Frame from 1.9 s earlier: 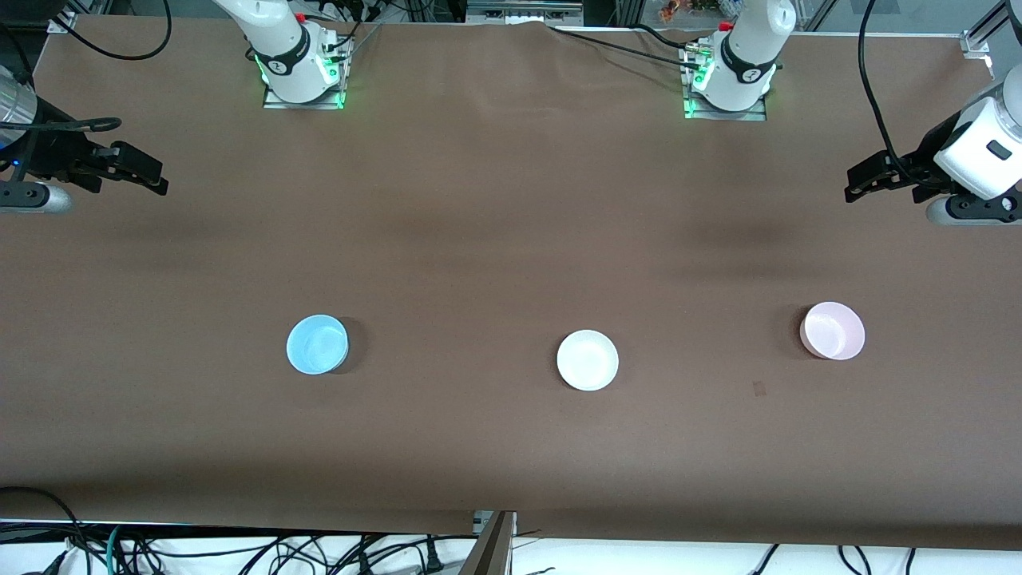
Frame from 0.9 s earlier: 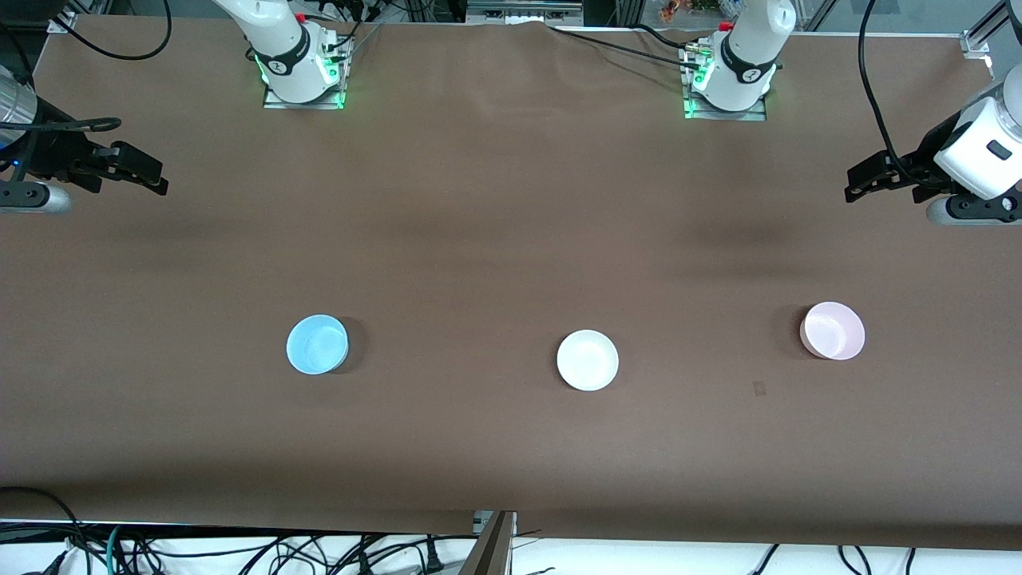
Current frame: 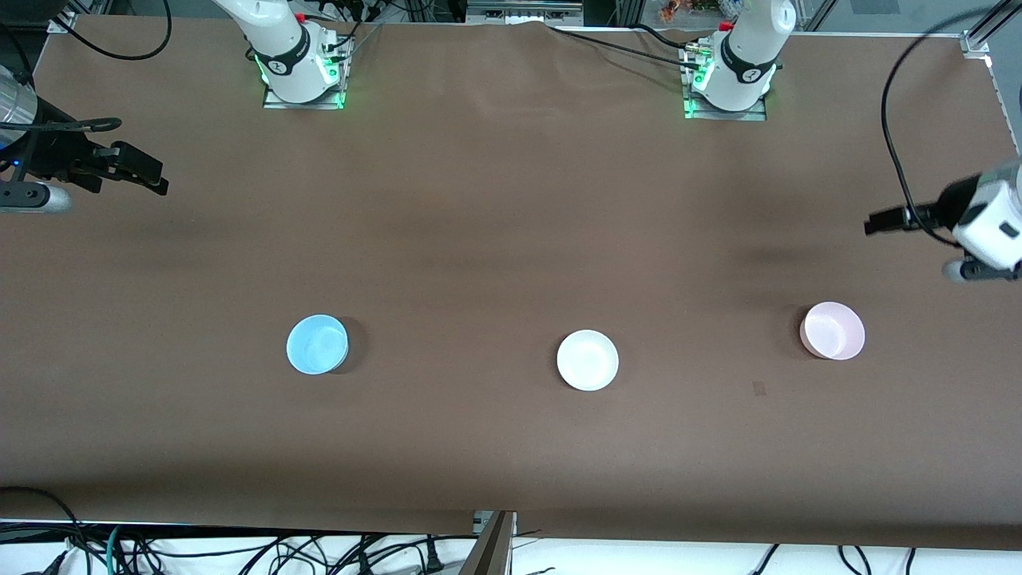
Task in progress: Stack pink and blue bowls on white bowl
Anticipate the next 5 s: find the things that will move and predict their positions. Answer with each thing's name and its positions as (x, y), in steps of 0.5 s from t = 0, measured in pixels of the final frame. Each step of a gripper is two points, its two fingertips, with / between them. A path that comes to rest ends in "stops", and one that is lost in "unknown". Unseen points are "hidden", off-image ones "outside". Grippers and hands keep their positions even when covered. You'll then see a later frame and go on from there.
pink bowl: (832, 331) (832, 331) (832, 331) (832, 331) (832, 331) (832, 331) (813, 332) (698, 330) (626, 334) (611, 344) (596, 355)
robot's left gripper: (868, 228)/(923, 223) (876, 303)/(927, 300) (867, 317)/(913, 318) (848, 329)/(890, 330) (846, 331)/(859, 331) (854, 334)/(855, 334) (837, 336)/(838, 336) (747, 336)/(749, 336) (624, 341)/(625, 341) (620, 362)/(621, 362) (617, 360)/(618, 360)
robot's right gripper: (102, 188)/(163, 190) (103, 187)/(164, 189) (102, 186)/(163, 189) (102, 186)/(163, 189) (85, 187)/(146, 192) (101, 188)/(161, 192) (123, 192)/(185, 191) (128, 186)/(189, 185) (169, 207)/(227, 204) (189, 236)/(243, 233) (224, 310)/(272, 308)

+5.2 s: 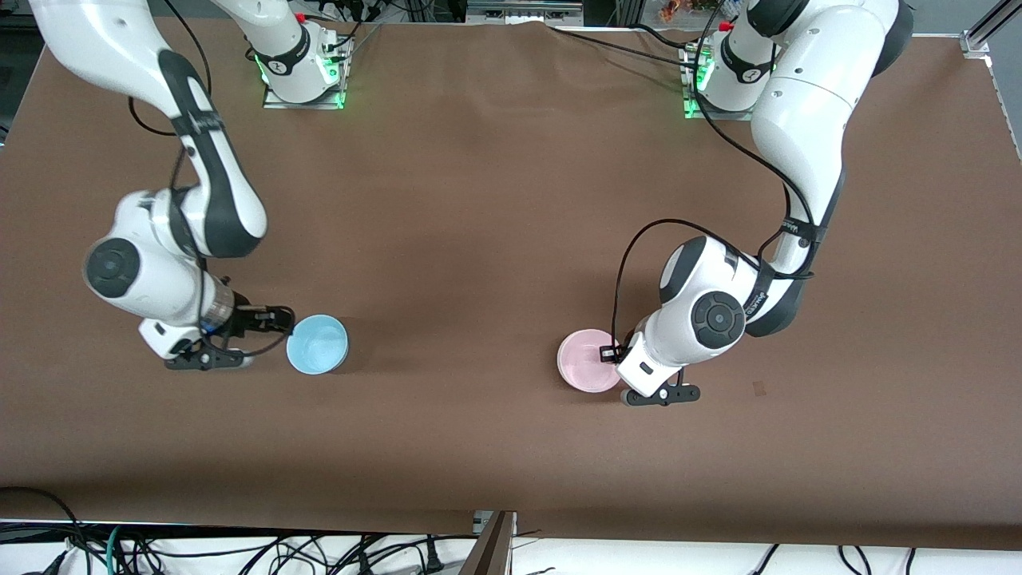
pink bowl: (589, 359) (575, 348) (556, 335) (554, 338) (554, 339) (554, 339) (554, 339) (554, 339) (554, 339) (554, 339) hidden
white bowl: (588, 359) (575, 353) (556, 340) hidden hidden hidden hidden hidden hidden hidden hidden
blue bowl: (318, 343) (318, 343) (318, 343) (318, 343) (329, 348) (384, 335) (471, 305) (526, 313) (550, 338) stops
robot's left gripper: (616, 359)/(617, 359) (602, 347)/(603, 347) (580, 334)/(582, 334) (575, 329)/(604, 328) (642, 323)/(689, 317) (714, 289)/(769, 287) (797, 227)/(861, 218) (850, 228)/(913, 214) (814, 220)/(879, 213) stops
robot's right gripper: (242, 333)/(288, 331) (257, 341)/(299, 339) (266, 344)/(303, 342) (282, 347)/(298, 347) (292, 349)/(293, 349) (345, 334)/(347, 335) (449, 285)/(450, 286) (503, 309)/(504, 309) (528, 327)/(528, 327) (529, 331)/(530, 331) (537, 323)/(538, 324)

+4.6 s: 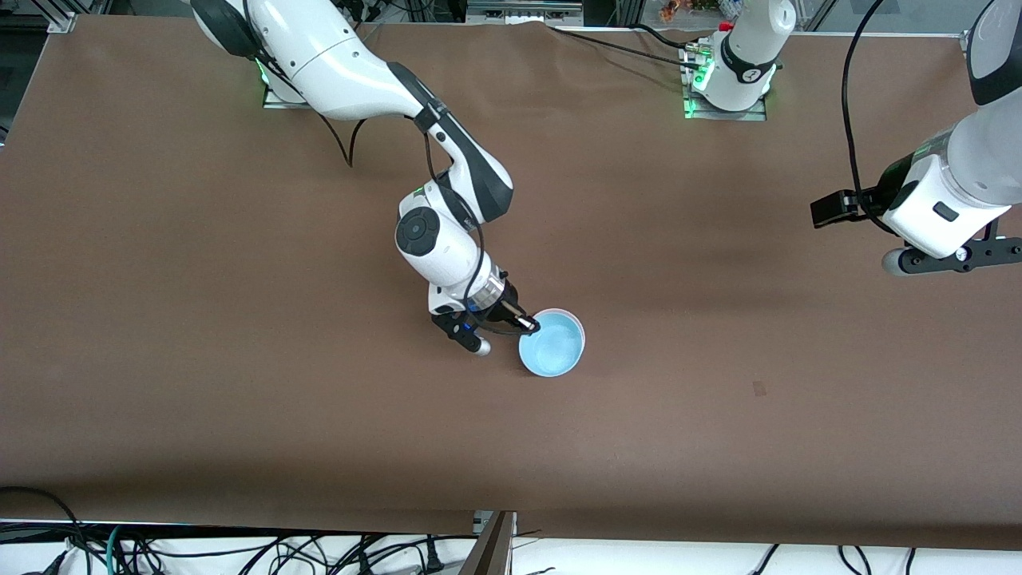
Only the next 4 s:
robot's left gripper: (818, 220)/(883, 213) (820, 220)/(885, 212) (820, 220)/(885, 212) (820, 220)/(885, 212) (820, 220)/(885, 212) (819, 220)/(885, 212) (815, 218)/(879, 212) (796, 222)/(855, 216) (806, 206)/(865, 202)
robot's right gripper: (529, 330)/(530, 331) (536, 324)/(537, 325) (530, 328)/(531, 329) (529, 327)/(531, 328) (523, 325)/(539, 336) (493, 321)/(526, 346) (340, 262)/(384, 289) (203, 217)/(252, 237) (123, 183)/(176, 195)

